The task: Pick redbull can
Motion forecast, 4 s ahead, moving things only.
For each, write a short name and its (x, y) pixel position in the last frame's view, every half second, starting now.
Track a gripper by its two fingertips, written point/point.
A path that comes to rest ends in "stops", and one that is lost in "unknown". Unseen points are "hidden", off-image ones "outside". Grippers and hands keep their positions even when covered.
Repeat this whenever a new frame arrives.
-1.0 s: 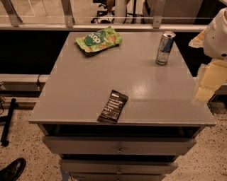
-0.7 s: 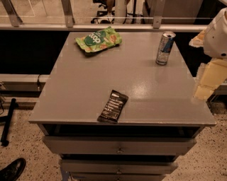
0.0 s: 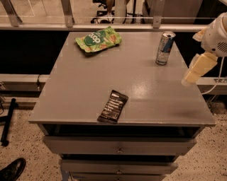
Red Bull can: (166, 48) (166, 48) (166, 48) (166, 48) (166, 48) (165, 48) (164, 49) (163, 43) (160, 33)
robot gripper: (185, 83)/(194, 37) (175, 74)/(190, 33) (168, 66)/(187, 32) (164, 59)/(184, 32) (160, 58)/(179, 34) (157, 56)/(172, 37) (155, 51)/(162, 43) (155, 44)/(161, 37) (151, 35)/(159, 27)

